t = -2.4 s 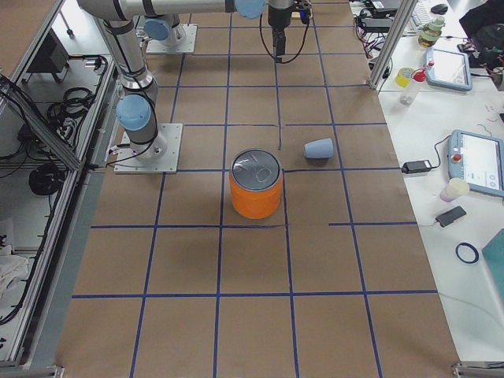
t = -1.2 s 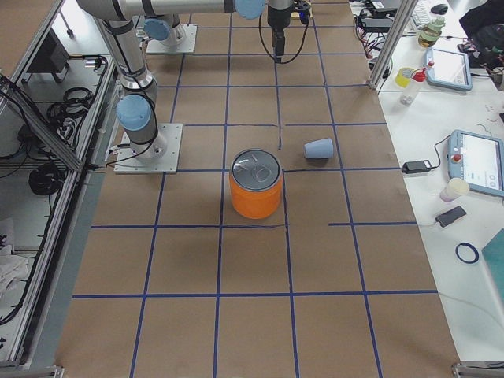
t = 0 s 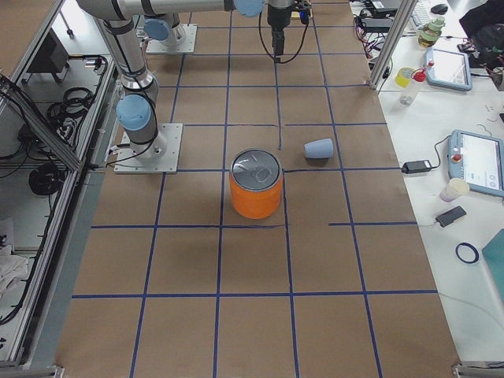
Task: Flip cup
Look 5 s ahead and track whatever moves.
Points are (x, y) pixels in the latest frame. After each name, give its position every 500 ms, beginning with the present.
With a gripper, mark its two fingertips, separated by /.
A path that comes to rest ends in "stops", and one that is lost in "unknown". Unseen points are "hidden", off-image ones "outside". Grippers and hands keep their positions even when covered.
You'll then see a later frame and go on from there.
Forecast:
light blue cup: (319, 149) (319, 149) (319, 149) (319, 149) (319, 149) (318, 135) (318, 119) (311, 98) (301, 72) (292, 71) (286, 71)
robot's right gripper: (275, 48)/(277, 62) (287, 53)/(289, 68) (306, 93)/(310, 110) (319, 131)/(325, 148) (319, 142)/(325, 159) (318, 143)/(322, 159) (319, 123)/(326, 136) (306, 85)/(318, 93) (294, 71)/(309, 71) (284, 72)/(299, 68) (279, 74)/(293, 70)

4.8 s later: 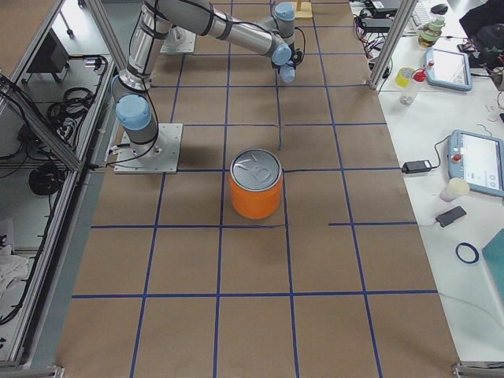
robot's left gripper: outside outside outside outside outside/(275, 3) (282, 16)/(286, 16) (283, 43)/(288, 40) (280, 57)/(287, 52) (286, 60)/(293, 55) (286, 64)/(293, 60) (288, 66)/(294, 62)
robot's right gripper: (279, 73)/(294, 69) (279, 74)/(293, 71) (279, 65)/(297, 60) (278, 50)/(298, 47) (275, 46)/(297, 48) (274, 39)/(289, 49) (278, 32)/(283, 48) (276, 34)/(279, 50) (265, 36)/(267, 52) (269, 35)/(271, 51) (288, 36)/(291, 51)

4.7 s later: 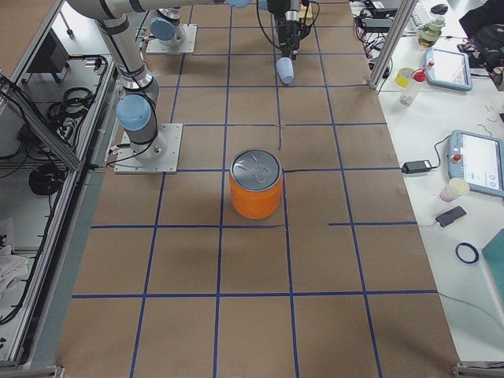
light blue cup: (285, 70) (288, 68) (290, 64) (295, 49) (300, 31) (306, 17) (313, 20) (312, 23) (308, 27) stops
robot's left gripper: (287, 65)/(294, 60) (289, 66)/(293, 64) (296, 60)/(296, 60) (302, 48)/(303, 48) (305, 27)/(305, 28) (312, 19)/(311, 20) (319, 24)/(318, 25) (313, 26)/(313, 27) (311, 28)/(311, 29) (309, 30)/(309, 33) (306, 26)/(307, 33)
robot's right gripper: (279, 34)/(282, 50) (289, 38)/(292, 53) stops

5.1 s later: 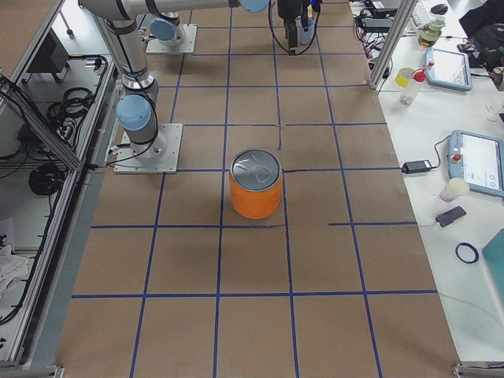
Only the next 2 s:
robot's left gripper: (306, 23)/(306, 31) outside/(299, 8) outside stops

